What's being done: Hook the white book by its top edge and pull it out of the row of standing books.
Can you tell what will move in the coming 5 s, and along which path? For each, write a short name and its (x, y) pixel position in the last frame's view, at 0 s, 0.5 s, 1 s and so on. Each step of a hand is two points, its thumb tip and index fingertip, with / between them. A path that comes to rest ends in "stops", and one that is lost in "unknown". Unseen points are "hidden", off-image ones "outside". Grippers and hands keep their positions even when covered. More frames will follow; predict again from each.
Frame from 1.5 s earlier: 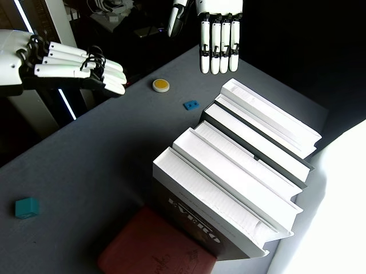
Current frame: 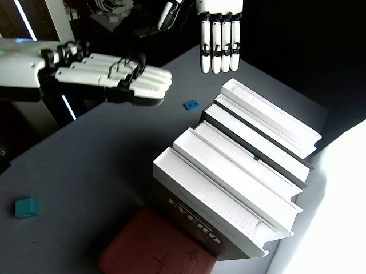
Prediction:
white hardcover book: (223, 196) (223, 196) (223, 196) (223, 196) (220, 194) (205, 182) (194, 174) (185, 171) (180, 173) (174, 176) (172, 177)
left robot hand: (94, 80)/(170, 76) (106, 103)/(186, 104) (125, 124)/(204, 132) (136, 131)/(208, 138) (126, 127)/(198, 132) (98, 113)/(166, 122) (82, 103)/(149, 114) (73, 102)/(136, 115) (67, 110)/(124, 128) (62, 119)/(113, 140) (61, 100)/(115, 121)
right robot hand: (161, 30)/(205, 72) (158, 29)/(200, 73) (163, 31)/(205, 73) (170, 31)/(214, 72) (168, 30)/(213, 71) (165, 29)/(210, 70) (165, 29)/(210, 69) (164, 29)/(209, 69) (163, 29)/(208, 70) stops

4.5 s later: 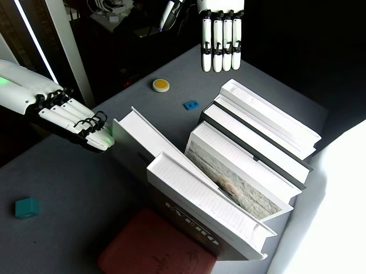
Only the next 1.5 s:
white hardcover book: (174, 176) (172, 177) (169, 178) (166, 179)
left robot hand: (62, 119)/(113, 140) (61, 100)/(115, 121) (59, 81)/(117, 102) (58, 62)/(119, 83)

